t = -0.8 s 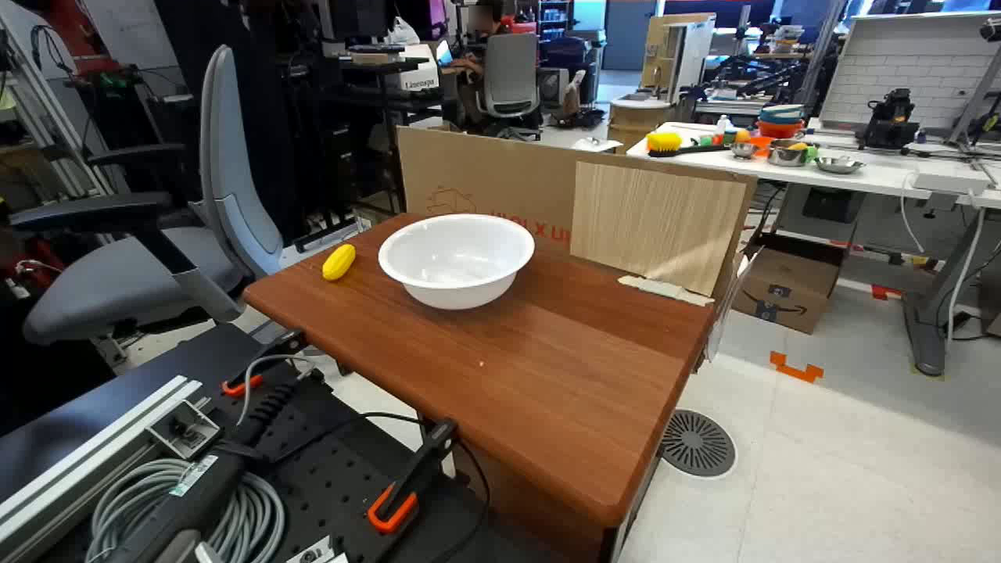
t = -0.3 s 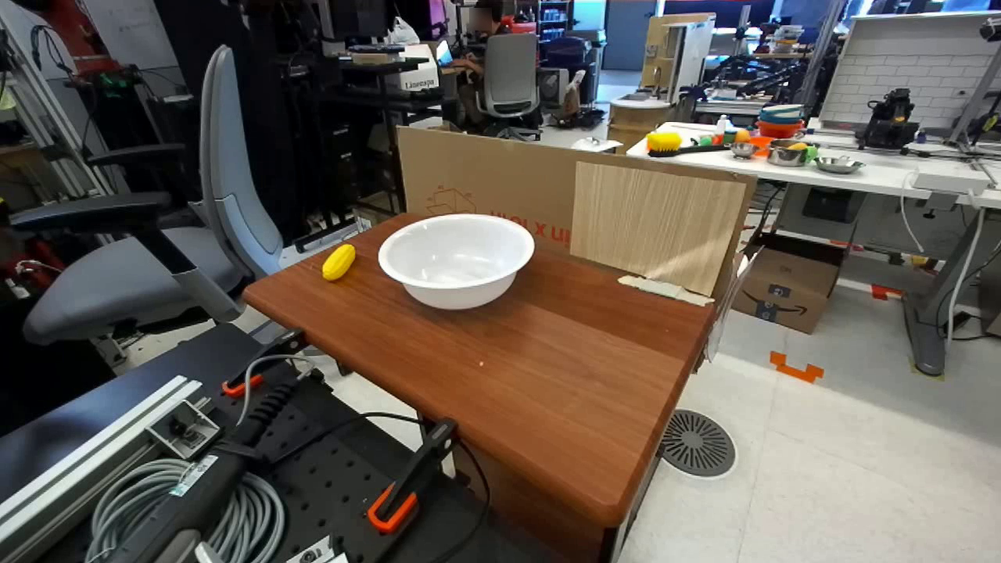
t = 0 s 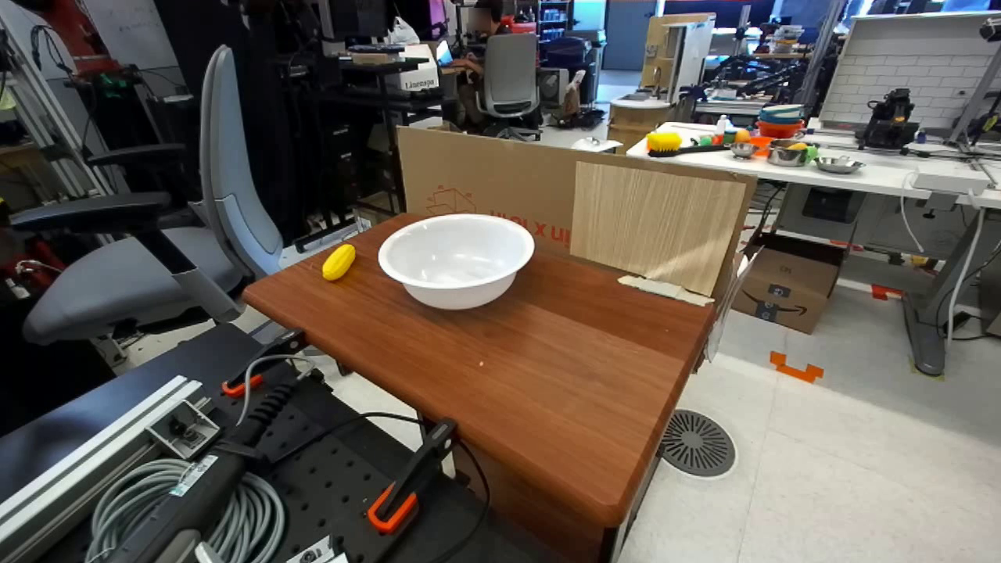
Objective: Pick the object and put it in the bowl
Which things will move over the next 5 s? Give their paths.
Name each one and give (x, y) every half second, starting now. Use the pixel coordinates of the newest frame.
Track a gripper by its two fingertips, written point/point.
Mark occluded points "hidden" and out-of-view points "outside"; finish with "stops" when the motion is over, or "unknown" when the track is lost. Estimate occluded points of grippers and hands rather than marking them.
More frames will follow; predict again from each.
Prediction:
gripper: (329, 82)/(271, 61) (329, 82)/(270, 61) (346, 74)/(282, 61) (346, 107)/(282, 97) (337, 144)/(275, 135) (341, 195)/(277, 191) (347, 213)/(285, 211) (360, 225)/(303, 221) (377, 247)/(325, 243) (365, 253)/(331, 251) (360, 247)/(345, 247)

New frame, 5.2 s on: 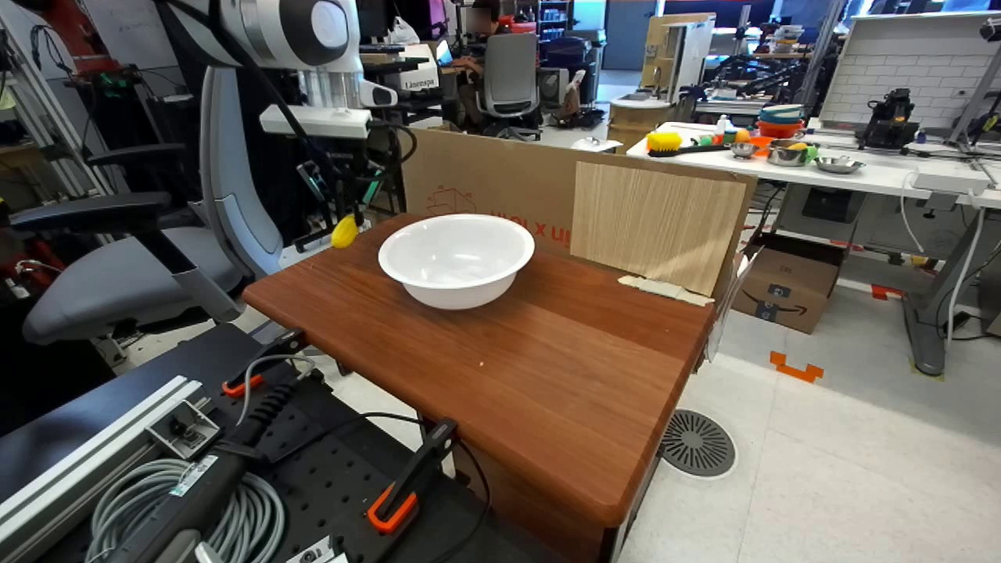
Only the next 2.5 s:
yellow toy corn: (346, 230) (357, 151) (418, 185) (452, 226) (451, 267) (449, 275)
gripper: (360, 224)/(345, 223) (373, 140)/(358, 139) (437, 176)/(424, 173) (472, 213)/(460, 209) (476, 223)/(450, 214) (470, 195)/(430, 183)

